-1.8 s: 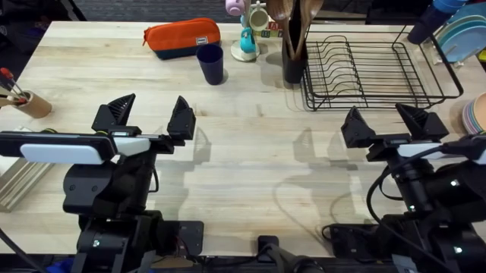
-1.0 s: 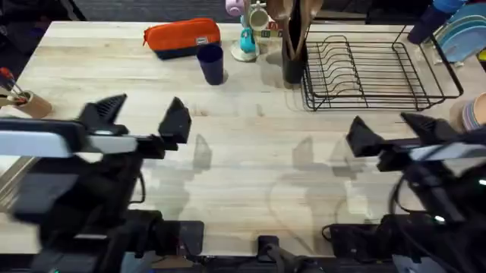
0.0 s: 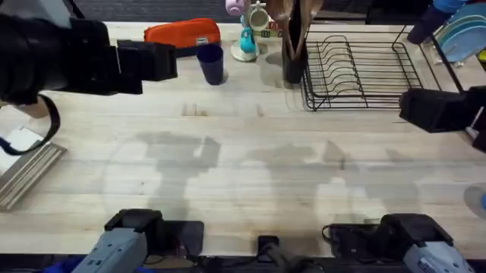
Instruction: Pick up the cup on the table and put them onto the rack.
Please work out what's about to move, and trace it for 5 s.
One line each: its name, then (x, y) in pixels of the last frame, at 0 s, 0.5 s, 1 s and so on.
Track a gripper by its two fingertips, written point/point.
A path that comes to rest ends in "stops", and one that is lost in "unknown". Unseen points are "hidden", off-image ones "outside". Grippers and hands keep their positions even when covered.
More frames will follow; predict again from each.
robot's right gripper: (408, 90)/(467, 87) (432, 105)/outside (465, 107)/outside outside outside outside outside outside outside (484, 161)/outside outside

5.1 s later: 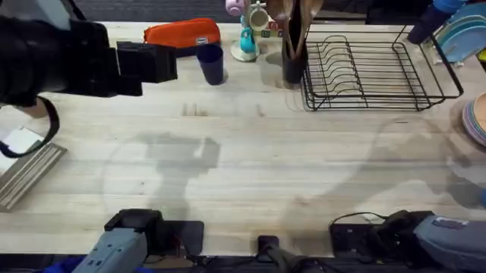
light blue plastic cup: (484, 198) hidden (443, 70) (416, 71) (371, 72) (337, 82) (326, 87) (325, 88) (324, 86) stops
robot's right gripper: outside outside (468, 69)/(468, 69) (404, 47)/(404, 47) (360, 61)/(360, 61) (327, 73)/(327, 73) (323, 81)/(323, 81) (322, 83)/(322, 83) (321, 82)/(321, 82) (315, 79)/(315, 79) (314, 85)/(316, 83)

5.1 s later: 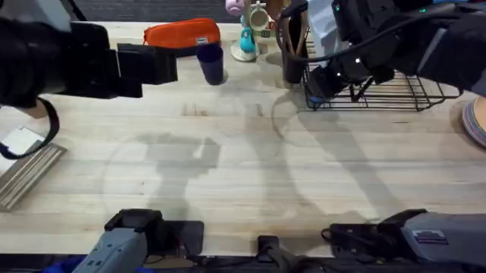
robot's left gripper: (106, 59)/(163, 63) (106, 60)/(163, 63) (106, 60)/(163, 63) (106, 59)/(163, 63) (106, 59)/(163, 63) (106, 59)/(163, 63) (122, 54)/(173, 57) (145, 38)/(187, 40) (160, 35)/(196, 34) (174, 48)/(206, 45) (179, 58)/(209, 55)
robot's right gripper: (313, 84)/(316, 82) (312, 84)/(319, 80) (310, 83)/(320, 77) (311, 80)/(322, 73) (316, 70)/(340, 56) (326, 64)/(370, 40) (345, 64)/(396, 48) (348, 72)/(399, 56) stops

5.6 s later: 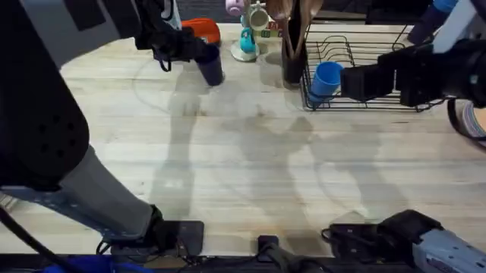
dark navy plastic cup: (210, 64) (208, 65) (205, 42) (231, 28) (279, 28) (308, 23) (324, 26) (338, 37) (339, 44) (339, 46) (334, 54)
robot's left gripper: (190, 58)/(198, 57) (198, 57)/(198, 57) (192, 37)/(192, 37) (218, 10)/(218, 10) (275, 12)/(275, 12) (303, 3)/(303, 3) (317, 5)/(317, 5) (338, 19)/(338, 19) (334, 32)/(334, 32) (335, 30)/(335, 30) (331, 39)/(331, 39)
robot's right gripper: (348, 71)/(399, 57) (348, 71)/(399, 57) (351, 69)/(403, 56) (384, 86)/(444, 73) (412, 96)/(481, 92) (428, 91)/outside stops

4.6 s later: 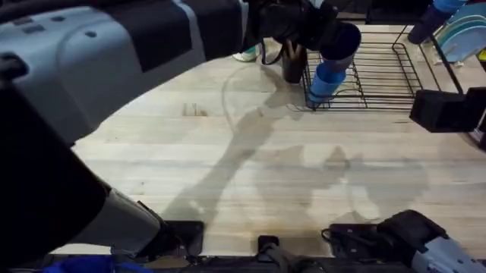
dark navy plastic cup: (339, 46) (333, 56) (332, 57) (331, 59) (329, 62) (328, 70) (327, 74) stops
robot's left gripper: (335, 32)/(335, 32) (329, 41)/(329, 41) (327, 42)/(327, 42) (326, 45)/(326, 45) (325, 47)/(326, 47) (323, 50)/(325, 51) (321, 49)/(327, 52) (316, 49)/(324, 52) (287, 27)/(312, 33) (225, 10)/(271, 20) (152, 26)/(205, 36)
robot's right gripper: (428, 91)/outside (428, 91)/outside (428, 91)/outside (428, 91)/outside (428, 91)/outside (428, 91)/outside (428, 91)/outside (428, 91)/outside (428, 91)/outside (428, 91)/outside (433, 76)/outside

